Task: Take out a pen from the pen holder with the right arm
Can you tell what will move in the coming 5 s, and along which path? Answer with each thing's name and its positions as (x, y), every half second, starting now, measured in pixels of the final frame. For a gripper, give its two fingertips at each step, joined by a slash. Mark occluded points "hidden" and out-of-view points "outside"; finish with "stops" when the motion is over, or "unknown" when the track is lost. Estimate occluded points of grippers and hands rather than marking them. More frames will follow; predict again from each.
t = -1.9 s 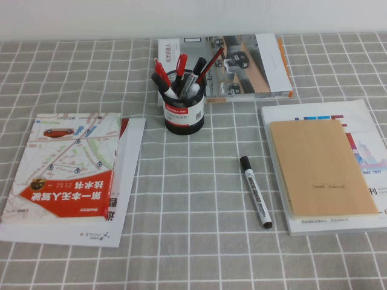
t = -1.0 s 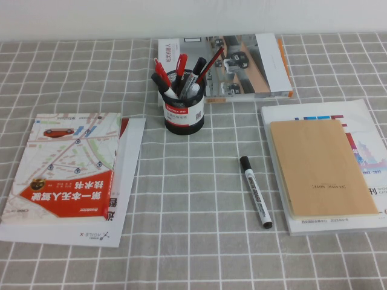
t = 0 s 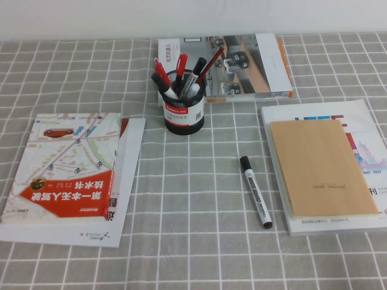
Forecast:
black robot gripper: outside outside (386, 129)/(382, 143) (244, 100)/(243, 121) (223, 71)/(211, 94) (209, 46)/(204, 86) (209, 46)/(199, 80) (209, 47)/(197, 77) (210, 46)/(195, 73) (210, 47)/(193, 73) (209, 52)/(192, 74)

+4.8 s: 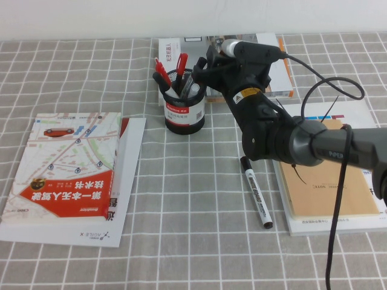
red pencil: (198, 82) hidden hidden hidden hidden (249, 146) (238, 176) (237, 184) (235, 182) (230, 184) (228, 184)
black robot gripper: (211, 50)/(193, 74) (205, 57)/(191, 73) (198, 59)/(187, 67) (201, 63)/(190, 67) (213, 75)/(200, 78) (224, 88)/(209, 89) (218, 125)/(203, 118) (220, 139)/(204, 128) (220, 134)/(204, 125) (223, 129)/(209, 118) (285, 143)/(275, 132)

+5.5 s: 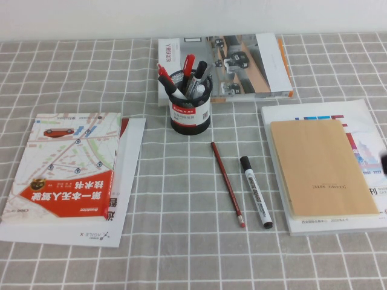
black robot gripper: (386, 170)/(382, 159) (384, 246)/(377, 236) outside outside outside outside outside outside outside outside outside

